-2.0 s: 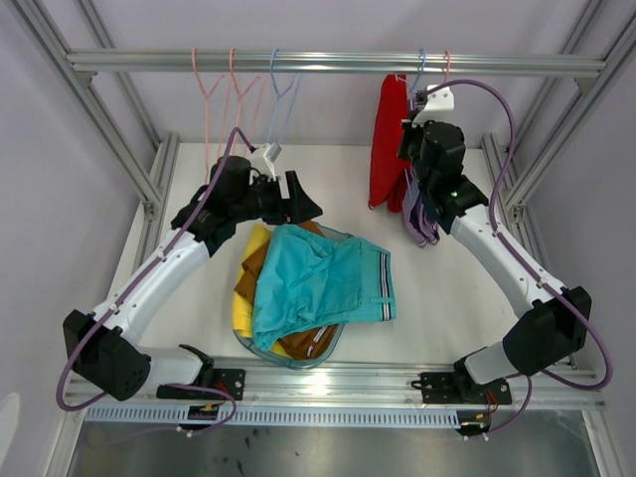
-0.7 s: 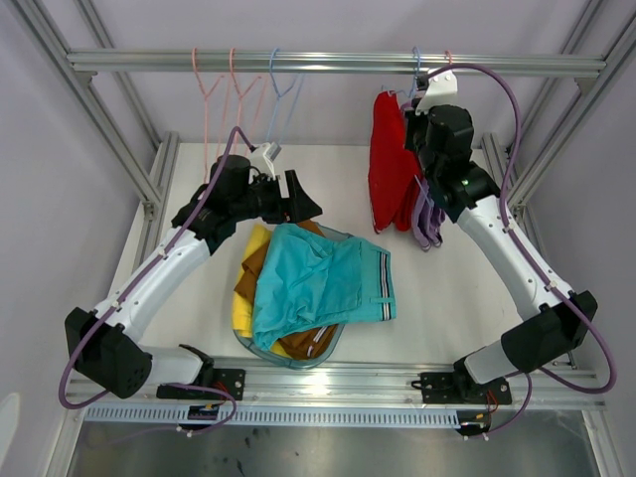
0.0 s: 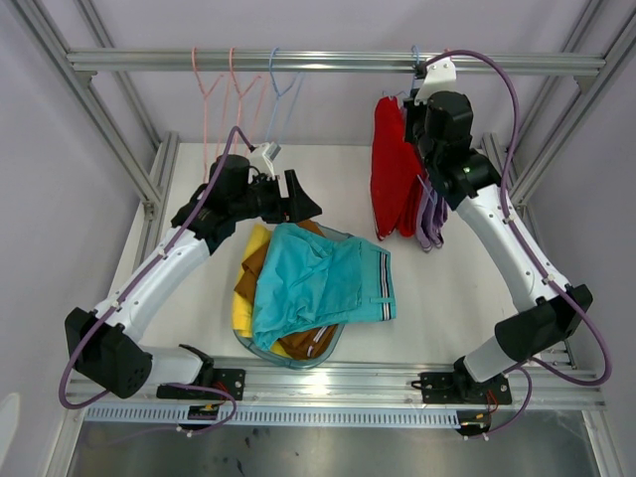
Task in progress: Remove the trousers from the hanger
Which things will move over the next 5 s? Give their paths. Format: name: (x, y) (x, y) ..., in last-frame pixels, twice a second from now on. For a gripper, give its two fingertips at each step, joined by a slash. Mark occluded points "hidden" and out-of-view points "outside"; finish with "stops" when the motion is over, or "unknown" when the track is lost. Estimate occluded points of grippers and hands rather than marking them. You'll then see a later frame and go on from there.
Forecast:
red trousers: (397, 170) (398, 176) (399, 182) (400, 177) (400, 172) (401, 168) (398, 169) (394, 167) (388, 157) (389, 146) (383, 143)
purple trousers: (428, 177) (426, 176) (423, 175) (426, 172) (428, 170) (429, 169) (427, 168) (425, 165) (423, 158) (424, 159) (422, 163)
blue wire hanger: (413, 136) (418, 139) (422, 142) (422, 141) (421, 139) (419, 138) (416, 138) (413, 136) (409, 131) (410, 123) (407, 117)
robot's right gripper: (415, 108)/(415, 108) (422, 71)/(422, 71) (462, 26)/(462, 26) (421, 90)/(438, 91) (417, 119)/(433, 120) (395, 146)/(404, 148) (388, 148)/(390, 148) (385, 148)/(384, 149) (384, 148)/(384, 148) (386, 139)/(386, 139) (379, 132)/(379, 132)

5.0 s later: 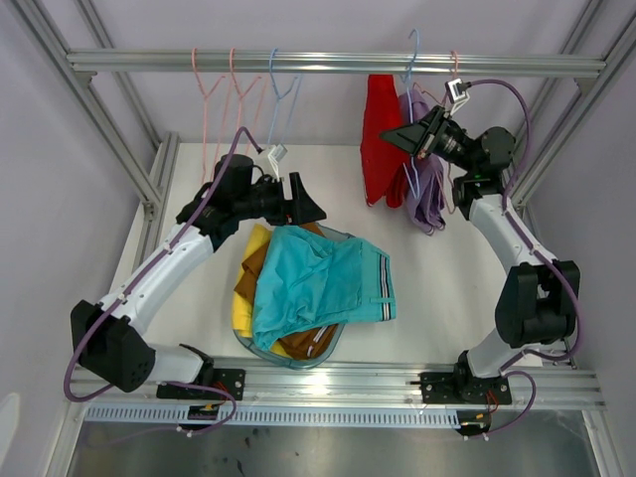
red trousers: (384, 141) (379, 168) (384, 181) (394, 185) (396, 190) (396, 191) (396, 191) (396, 190) (396, 188) (396, 188) (386, 193)
blue wire hanger: (407, 115) (402, 149) (406, 164) (416, 168) (422, 174) (425, 173) (424, 174) (422, 174) (419, 175) (419, 178) (416, 190)
robot's left gripper: (304, 215)/(325, 215) (306, 214)/(327, 214) (322, 225)/(348, 240) (324, 235)/(358, 255) (338, 223)/(374, 240) (364, 234)/(395, 257) (375, 207)/(407, 227) (373, 194)/(405, 210) (377, 183)/(410, 197) (397, 192)/(399, 193) (386, 195)/(388, 196)
robot's right gripper: (380, 132)/(380, 132) (374, 170)/(374, 170) (376, 180)/(376, 180) (388, 174)/(388, 174) (402, 181)/(402, 181) (401, 180)/(401, 180) (401, 182)/(401, 182) (399, 184)/(399, 184) (395, 186)/(395, 186) (395, 192)/(395, 192) (398, 204)/(398, 204)

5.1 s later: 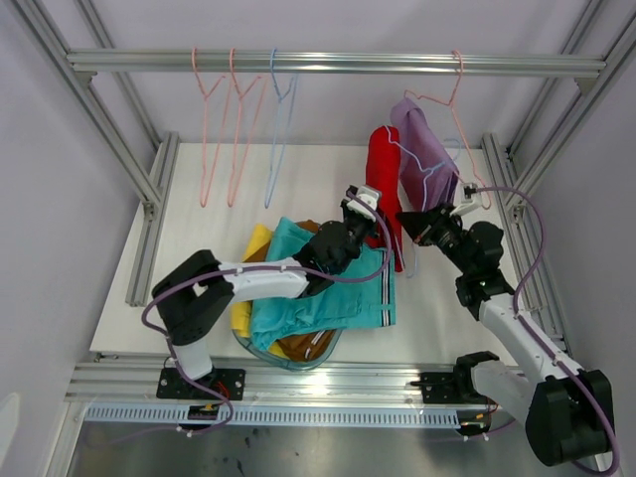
red trousers: (384, 195) (377, 189) (380, 184) (383, 178) (326, 199) (228, 227) (235, 263) (269, 284) (284, 293) (289, 295) (293, 296)
blue wire hanger: (415, 193) (419, 186) (420, 184) (420, 181) (410, 204) (408, 215) (408, 222) (410, 226) (411, 230) (412, 233) (414, 235)
robot's left gripper: (381, 195)/(383, 196) (383, 183)/(385, 184) (391, 173)/(393, 174) (383, 144)/(385, 145) (313, 169)/(316, 170) (205, 206)/(206, 207) (234, 242)/(235, 243) (305, 266)/(306, 267) (322, 276)/(340, 303) (299, 266)/(327, 285) (297, 289)/(328, 300)
robot's right gripper: (398, 212)/(398, 212) (397, 223)/(397, 223) (400, 204)/(400, 204) (398, 211)/(398, 211) (398, 219)/(398, 219) (400, 229)/(400, 229) (400, 236)/(400, 236) (402, 240)/(402, 240) (402, 244)/(402, 244) stops

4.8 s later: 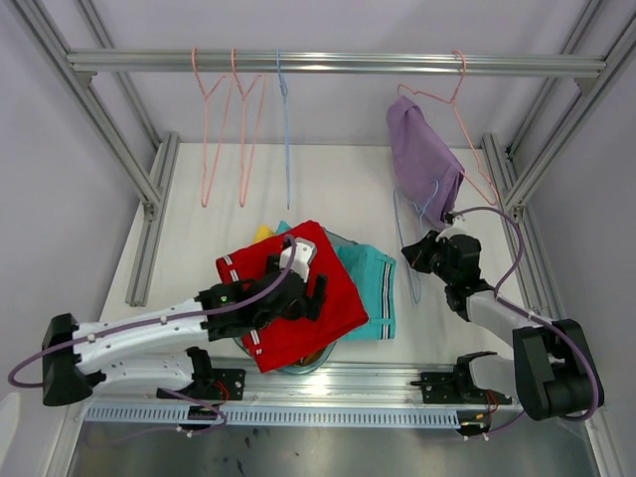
blue wire hanger: (412, 235) (415, 236) (405, 231) (363, 189) (322, 146) (307, 124) (305, 115) (308, 121) (312, 128) (318, 130) (342, 129)
blue wire hanger: (286, 127) (284, 127) (288, 127) (286, 127) (284, 126) (271, 122) (264, 119) (265, 122) (260, 125) stops
robot's left gripper: (293, 283)/(324, 296) (293, 284)/(326, 295) (259, 194)/(300, 200) (230, 203)/(269, 203) (223, 199)/(263, 200) stops
robot's right gripper: (404, 248)/(404, 248) (405, 246)/(405, 246) (394, 244)/(394, 244) (354, 197)/(354, 197) (313, 168)/(313, 168) (298, 138)/(298, 138) (301, 134)/(301, 134) (304, 140)/(304, 140) (312, 150)/(312, 150) (324, 152)/(324, 152) (327, 153)/(340, 150)

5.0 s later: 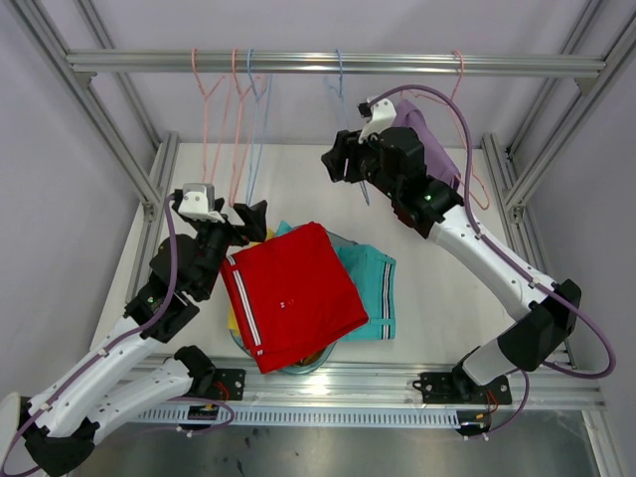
purple trousers: (424, 169) (424, 169) (424, 169) (424, 169) (424, 169) (423, 168) (419, 170) (401, 170) (393, 167) (404, 161) (412, 163)
pink wire hanger: (448, 134) (448, 134) (448, 134) (448, 134) (448, 134) (445, 134) (434, 133) (420, 133) (417, 132) (426, 125) (440, 133)
robot's left gripper: (224, 198)/(263, 200) (225, 198)/(264, 200) (225, 198)/(265, 201) (228, 198)/(267, 202) (230, 199)/(269, 202) (231, 199)/(270, 203) (232, 199)/(271, 203) (234, 199)/(272, 205) stops
robot's right gripper: (323, 157)/(343, 152) (329, 190)/(355, 182) (367, 181)/(397, 174) (425, 148)/(464, 149) (441, 145)/(474, 148) (420, 144)/(443, 144) (411, 139)/(421, 138) (414, 140)/(414, 140) (413, 138)/(413, 138) (419, 131)/(419, 131) (430, 127)/(430, 127)

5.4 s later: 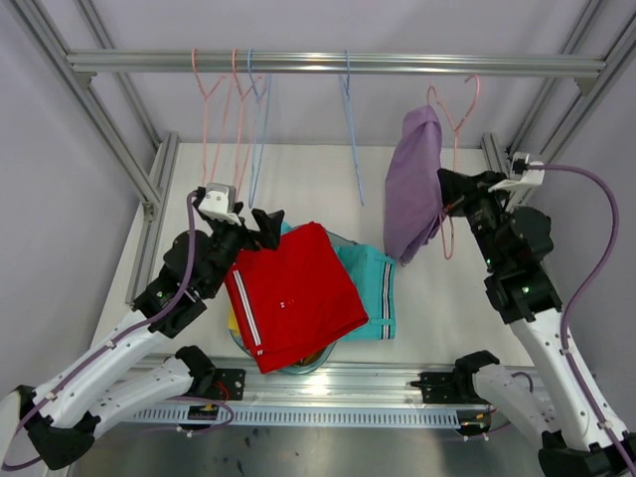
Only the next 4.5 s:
purple trousers: (413, 186) (431, 214) (436, 226) (435, 231) stops
blue wire hanger: (352, 128) (350, 128) (353, 128) (350, 128) (339, 128) (341, 128) (341, 128) (347, 128) (348, 128) (339, 128)
pink wire hanger: (448, 162) (469, 204) (470, 221) (466, 228) (465, 225) (463, 226) stops
robot's left gripper: (244, 203)/(282, 210) (287, 222)/(321, 241) (335, 242)/(367, 268) (367, 244)/(399, 268) (388, 257)/(417, 282) (409, 244)/(434, 268) (415, 245)/(436, 264) (418, 244)/(434, 259) (416, 244)/(432, 258) (425, 240)/(439, 252)
robot's right gripper: (443, 168)/(443, 168) (458, 211)/(458, 211) (459, 225)/(459, 225) (454, 231)/(454, 231) (451, 226)/(451, 226) stops

